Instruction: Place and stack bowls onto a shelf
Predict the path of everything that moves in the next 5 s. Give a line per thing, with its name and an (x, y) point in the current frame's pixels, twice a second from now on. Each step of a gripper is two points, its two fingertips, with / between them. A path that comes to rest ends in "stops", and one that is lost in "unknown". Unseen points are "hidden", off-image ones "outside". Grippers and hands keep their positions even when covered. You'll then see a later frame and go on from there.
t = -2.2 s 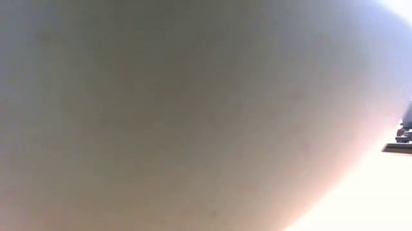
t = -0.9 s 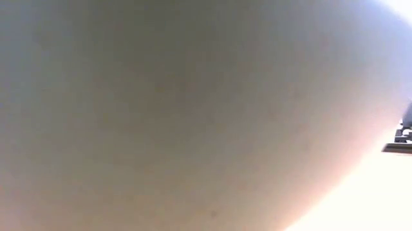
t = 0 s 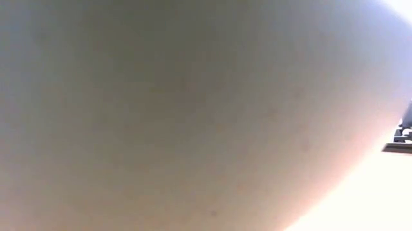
pale green bowl: (174, 83) (176, 83) (187, 81) (162, 57) (149, 30) (162, 22) (175, 35) (189, 50) (190, 66) (187, 85) (185, 99)
left gripper: outside outside outside outside outside (149, 31)/(145, 32) (158, 42)/(155, 42) (175, 56)/(172, 57) (177, 70)/(174, 71) (174, 85)/(170, 86) (171, 98)/(168, 98)

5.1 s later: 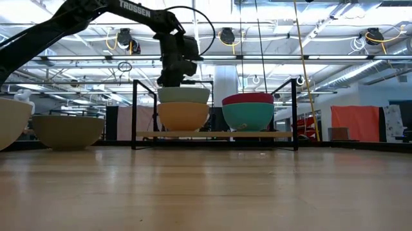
pale green bowl: (184, 101) (180, 110) stops
left gripper: (171, 99)/(167, 100) (171, 105)/(167, 106) (173, 102)/(164, 99) (172, 82)/(159, 78) (159, 35)/(136, 27) (153, 14)/(125, 5) (148, 23)/(125, 11) (137, 22)/(115, 11) (124, 8)/(97, 2) (117, 2)/(90, 0) (117, 2)/(90, 0)
right gripper: outside outside outside outside (315, 11)/(321, 9) (329, 14)/(339, 10) (331, 7)/(348, 9) outside outside outside outside

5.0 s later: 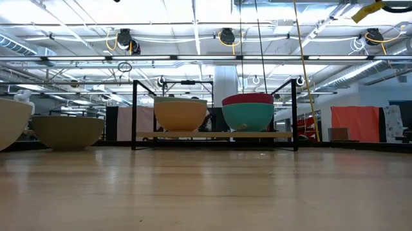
blue bowl: hidden hidden hidden (392, 40) (311, 22) (274, 38) (255, 64) (248, 83) (249, 94) (250, 97) (250, 98)
right gripper: outside outside outside (394, 48)/(399, 49) (320, 33)/(324, 33) (285, 46)/(289, 47) (265, 67)/(268, 68) (257, 84)/(260, 85) (256, 96)/(260, 96) (256, 100)/(260, 100) (252, 97)/(258, 95)

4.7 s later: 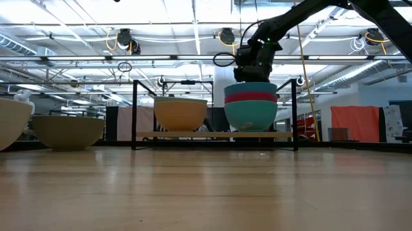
blue bowl: (250, 96) (250, 100) (250, 104) stops
left gripper: (117, 2)/(90, 0) (117, 2)/(90, 0) (117, 2)/(90, 0) (104, 11)/(77, 5) (82, 27)/(55, 14) (67, 43)/(44, 35) (53, 59)/(37, 60) (35, 73)/(21, 78) (26, 86)/(8, 91) (26, 99)/(7, 107) (30, 110)/(10, 115)
right gripper: (256, 100)/(260, 101) (250, 95)/(257, 91) (247, 79)/(253, 74) (251, 50)/(260, 44) (261, 13)/(274, 7) (263, 5)/(277, 0) (264, 4)/(278, 0) stops

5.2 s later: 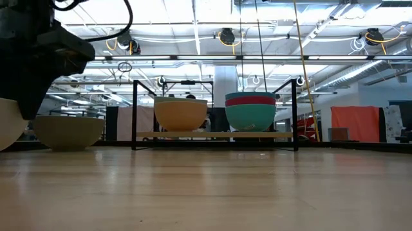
cream bowl: (0, 124) (5, 123) (14, 101) (66, 46) (108, 38) (134, 49) (159, 61) (183, 74) (182, 82) (181, 90) (181, 98)
left gripper: (29, 120)/(9, 122) (29, 128)/(23, 126) (23, 99)/(19, 98) (84, 39)/(80, 38) (121, 31)/(118, 30) (144, 43)/(142, 42) (167, 57)/(164, 55) (187, 70)/(185, 69) (187, 77)/(184, 76) (186, 85)/(184, 83) (186, 92)/(183, 90)

